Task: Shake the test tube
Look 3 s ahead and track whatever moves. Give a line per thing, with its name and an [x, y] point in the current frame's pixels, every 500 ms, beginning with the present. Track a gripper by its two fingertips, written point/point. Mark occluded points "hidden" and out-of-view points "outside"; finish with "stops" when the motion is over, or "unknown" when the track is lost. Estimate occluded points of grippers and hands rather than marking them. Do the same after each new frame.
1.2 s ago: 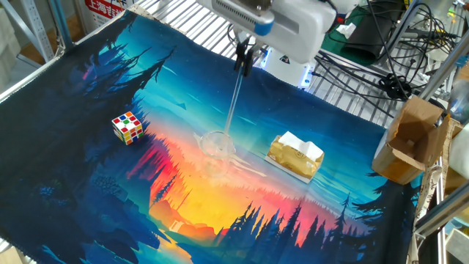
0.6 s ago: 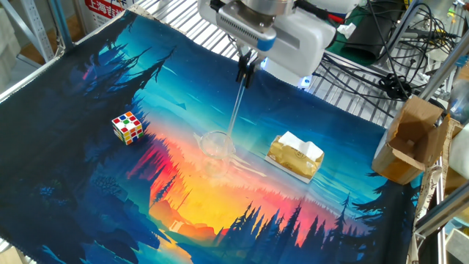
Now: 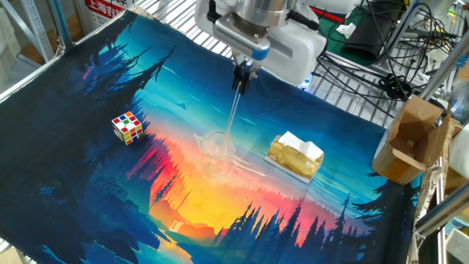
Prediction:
clear glass rod: [232, 120] [231, 123] [229, 128] [228, 132] [227, 133] [229, 137] [245, 144]
gripper: [239, 89]/[241, 90] [239, 92]/[241, 94] [239, 100]/[240, 101] [235, 104]/[237, 105] stops

